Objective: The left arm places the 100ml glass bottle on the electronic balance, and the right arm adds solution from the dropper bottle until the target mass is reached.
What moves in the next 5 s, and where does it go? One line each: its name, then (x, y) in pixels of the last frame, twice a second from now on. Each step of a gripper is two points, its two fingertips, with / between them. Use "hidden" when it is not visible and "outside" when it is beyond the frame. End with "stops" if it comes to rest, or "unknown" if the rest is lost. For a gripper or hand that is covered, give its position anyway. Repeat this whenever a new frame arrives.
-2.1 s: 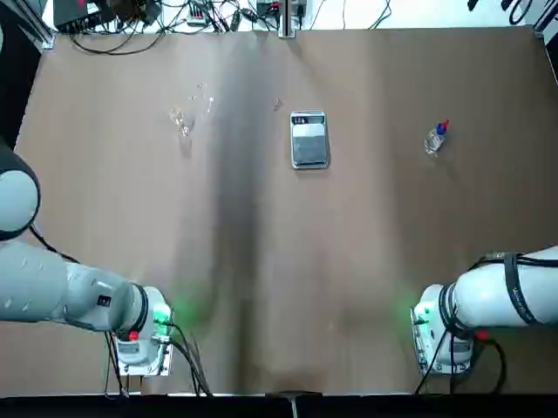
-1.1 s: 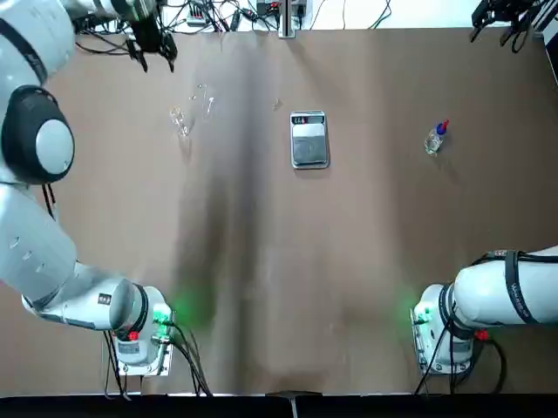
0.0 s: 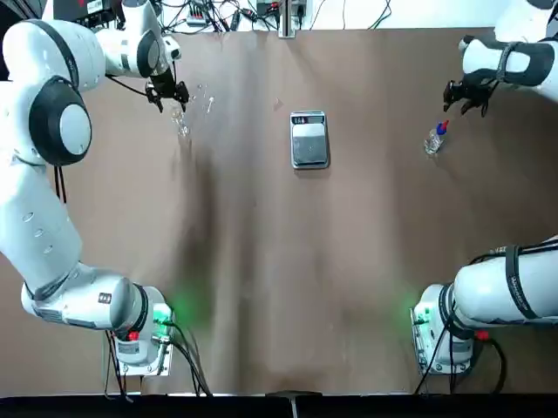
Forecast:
clear glass bottle: (180, 122) (180, 122) (180, 122) (180, 122) (180, 122) (196, 104) (221, 95) (268, 113) (300, 135) (306, 142) (307, 142)
left gripper: (161, 112)/(184, 111) (168, 117)/(187, 116) (170, 118)/(186, 118) (171, 118)/(185, 118) (171, 118)/(185, 118) (187, 100)/(202, 98) (213, 90)/(228, 88) (259, 107)/(275, 105) (291, 126)/(307, 124) (298, 137)/(313, 133) (299, 139)/(315, 134)
right gripper: (445, 111)/(462, 114) (441, 121)/(457, 123) (439, 125)/(452, 127) (442, 125)/(450, 127) stops

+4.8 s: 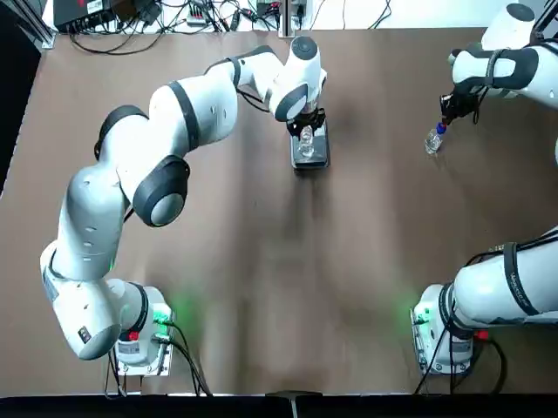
dropper with red bulb: (440, 131) (440, 131) (442, 127) (446, 120) (448, 116) (451, 111) (455, 104) (458, 95) (457, 86) (451, 81) (443, 76)
left gripper: (299, 138)/(314, 134) (300, 140)/(316, 133) (295, 129)/(318, 119) (275, 83)/(300, 68) (217, 32)/(241, 20) outside outside outside outside outside outside
right gripper: (443, 123)/(447, 125) (443, 123)/(447, 125) (445, 118)/(450, 121) (448, 111)/(454, 113) (450, 106)/(456, 109) (453, 102)/(459, 104) (457, 94)/(463, 97) (461, 85)/(466, 87) (460, 76)/(465, 79) (453, 71)/(459, 73) (444, 66)/(450, 69)

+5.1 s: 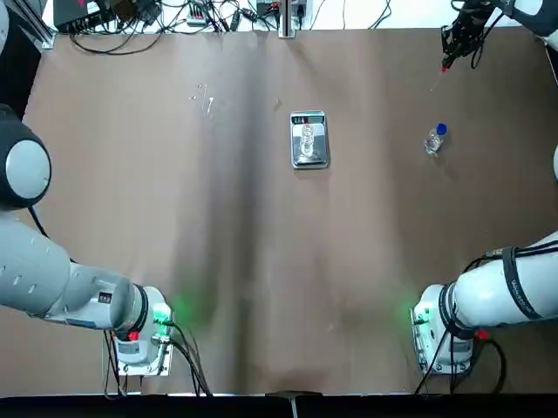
dropper with red bulb: (440, 75) (421, 78) (403, 81) (389, 78) (378, 72) (366, 69) (351, 75) (335, 83) (319, 94) (314, 100) (312, 108)
right gripper: (442, 65)/(448, 68) (424, 67)/(430, 70) (405, 69)/(411, 72) (392, 66)/(398, 69) (380, 61)/(386, 64) (368, 59)/(374, 62) (352, 64)/(358, 67) (335, 72)/(341, 76) (319, 84)/(325, 86) (314, 89)/(320, 92) (312, 97)/(318, 99)

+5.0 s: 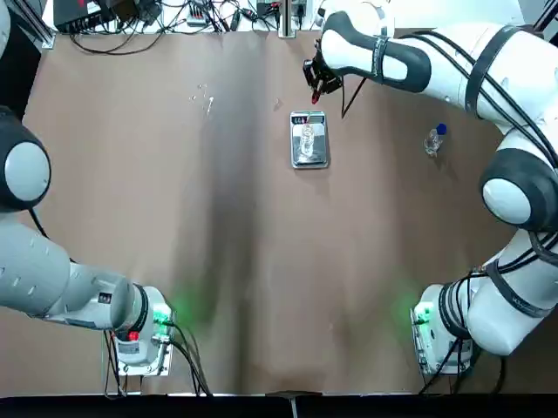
dropper with red bulb: (312, 108) (312, 112) (312, 115) (313, 116) (313, 116) (313, 116) (313, 115) (317, 110) (327, 94) (374, 86) (421, 77)
right gripper: (312, 97)/(318, 99) (312, 101)/(318, 103) (312, 104)/(318, 106) (312, 106)/(318, 107) (313, 106)/(317, 108) (313, 106)/(317, 108) (313, 105)/(317, 107) (317, 101)/(322, 102) (328, 83)/(333, 84) (377, 74)/(382, 76) (426, 65)/(431, 67)

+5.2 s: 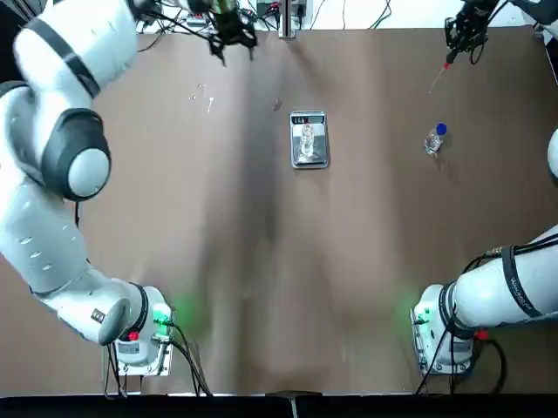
dropper with red bulb: (440, 74) (449, 90) (454, 103) (452, 111) (451, 114) (451, 113) (450, 115) (450, 117) stops
left gripper: (225, 65)/(252, 59) (210, 45)/(238, 42) (187, 33)/(216, 32) (151, 34)/(182, 35) (134, 34)/(165, 35) (132, 32)/(163, 34) (127, 30)/(158, 32) (119, 30)/(151, 31) stops
right gripper: (446, 61)/(451, 64) (454, 78)/(458, 81) (458, 92)/(462, 95) (457, 101)/(461, 103) (456, 104)/(460, 106) (455, 103)/(459, 105) (454, 104)/(459, 106) (453, 105)/(459, 108) stops

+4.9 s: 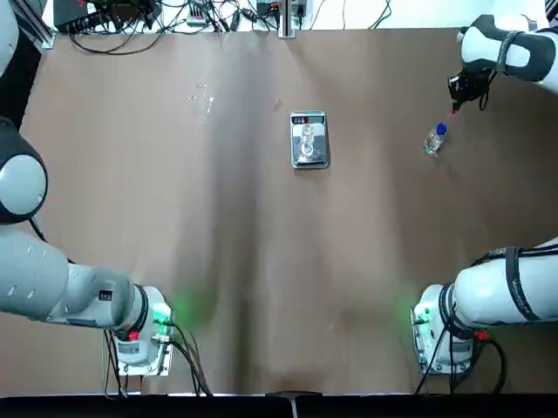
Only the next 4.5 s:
dropper with red bulb: (449, 118) (448, 120) (447, 120) (445, 124) (441, 131) stops
right gripper: (452, 108)/(458, 111) (452, 110)/(457, 111) (450, 110)/(456, 113) (448, 111)/(456, 113) (446, 107)/(460, 107) (446, 89)/(464, 89) (446, 71)/(469, 71) (450, 55)/(476, 54) (460, 41)/(490, 40) (470, 27)/(504, 27)

